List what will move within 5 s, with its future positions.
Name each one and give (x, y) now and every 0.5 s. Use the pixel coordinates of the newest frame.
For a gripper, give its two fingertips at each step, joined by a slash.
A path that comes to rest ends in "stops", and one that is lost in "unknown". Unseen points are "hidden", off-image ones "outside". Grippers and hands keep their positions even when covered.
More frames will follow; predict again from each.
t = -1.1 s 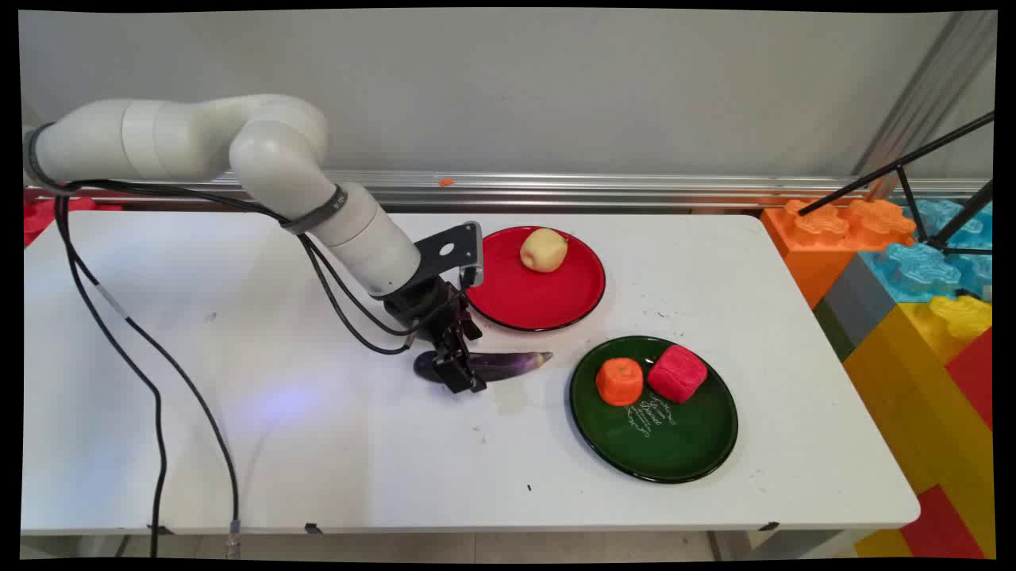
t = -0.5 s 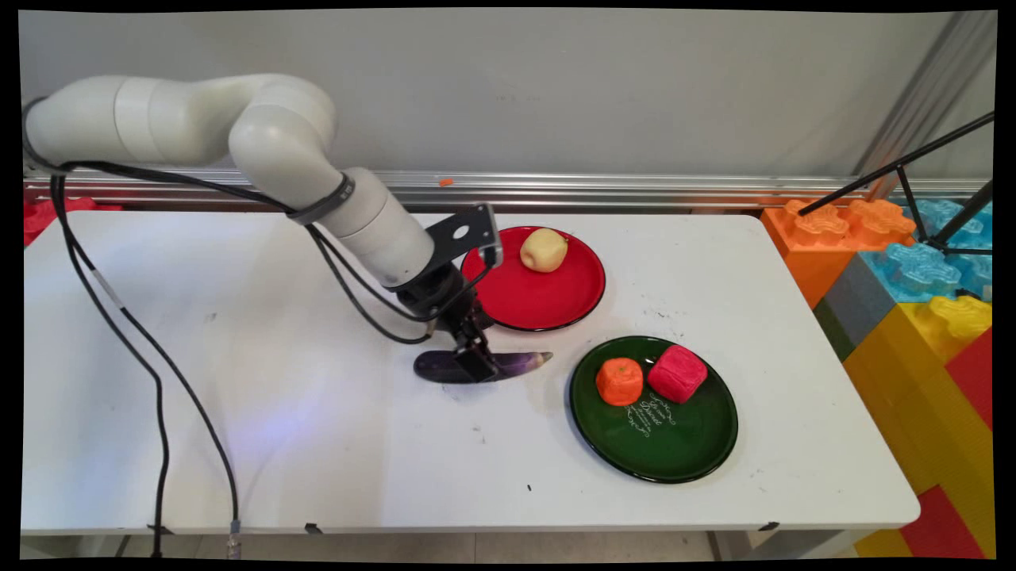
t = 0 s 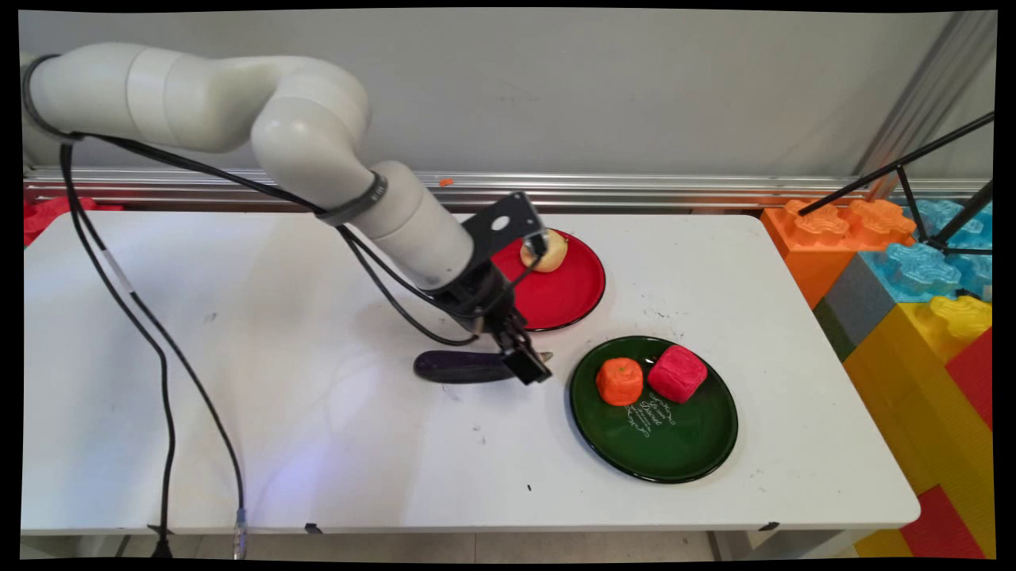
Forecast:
orange toy fruit: (619, 381) (619, 381) (619, 381) (619, 381) (619, 381) (619, 381) (622, 383) (623, 384) (632, 372) (643, 353) (640, 346)
black robot gripper: (543, 377)/(530, 325) (585, 389)/(572, 336) (611, 397)/(595, 345) (624, 404)/(606, 351) (632, 408)/(612, 354) (635, 409)/(614, 356) (633, 401)/(617, 365) (632, 398)/(618, 368) (641, 385)/(628, 356) (654, 366)/(642, 338) (650, 358)/(640, 331)

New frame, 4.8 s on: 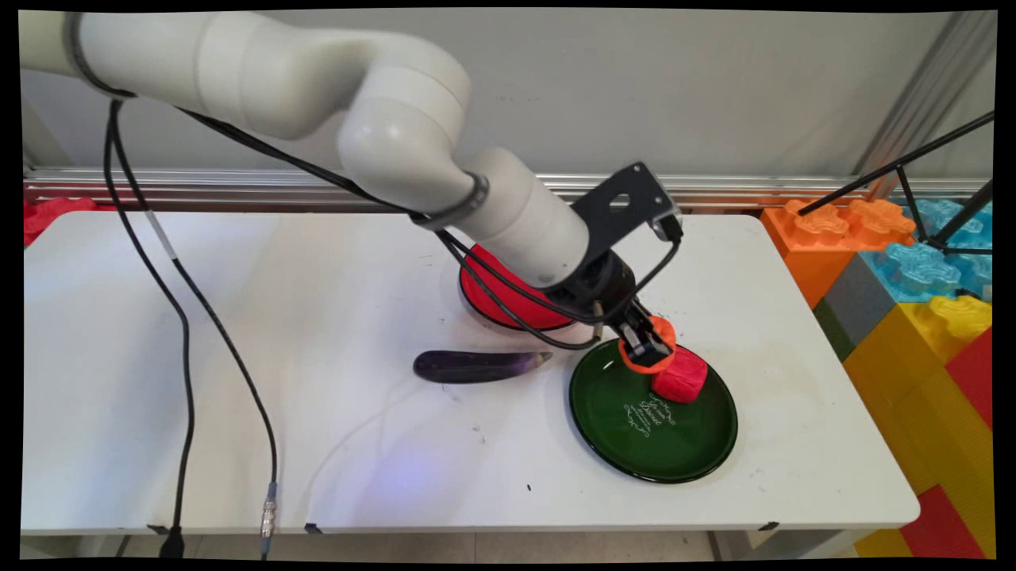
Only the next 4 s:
orange toy fruit: (648, 344) (620, 353) (565, 378) (528, 398) (504, 418) (494, 430) (489, 436) stops
black robot gripper: (659, 357)/(646, 330) (628, 366)/(621, 337) (569, 393)/(566, 360) (529, 415)/(530, 380) (504, 435)/(506, 399) (494, 447)/(497, 411) (489, 453)/(492, 417) (487, 455)/(491, 419) (485, 465)/(493, 399)

